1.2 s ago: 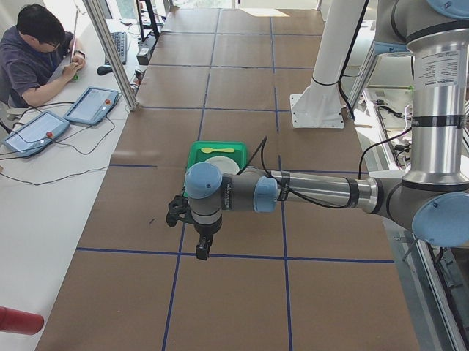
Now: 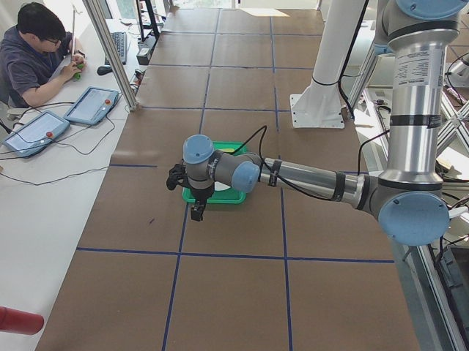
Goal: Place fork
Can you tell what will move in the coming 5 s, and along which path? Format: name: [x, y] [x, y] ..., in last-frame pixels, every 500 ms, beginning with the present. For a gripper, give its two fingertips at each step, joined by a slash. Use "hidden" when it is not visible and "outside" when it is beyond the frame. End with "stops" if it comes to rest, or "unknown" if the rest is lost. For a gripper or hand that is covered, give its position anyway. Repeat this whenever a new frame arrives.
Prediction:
pale green plastic fork: hidden [218, 179] [218, 179] [218, 179] [218, 179] [218, 179] [218, 179] [218, 177] [214, 176] [213, 181] [213, 189]
black robot gripper: [196, 221]/[198, 217] [206, 195]/[207, 191] [212, 184]/[213, 180] [215, 184]/[216, 181] [218, 185]/[219, 181] [219, 186]/[220, 182] [219, 185]/[220, 181] [219, 182]/[220, 180] [216, 180]/[217, 178] [215, 185]/[216, 183] [215, 192]/[216, 190]

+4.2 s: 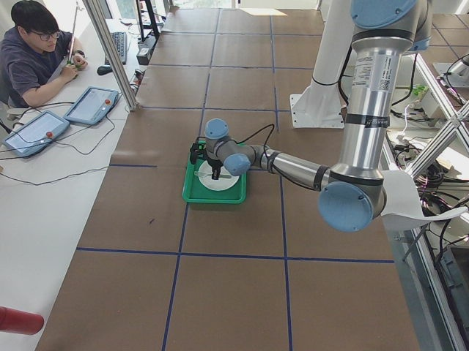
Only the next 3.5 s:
pale green plastic fork: [213, 175] [213, 184] [213, 192] [213, 196] [213, 196] hidden hidden hidden
black robot gripper: [215, 180]/[215, 178] [215, 187]/[216, 185] [215, 195]/[216, 192] [213, 200]/[214, 197] [209, 206]/[210, 202] [207, 229]/[208, 225] [205, 252]/[207, 247] [205, 261]/[206, 257]

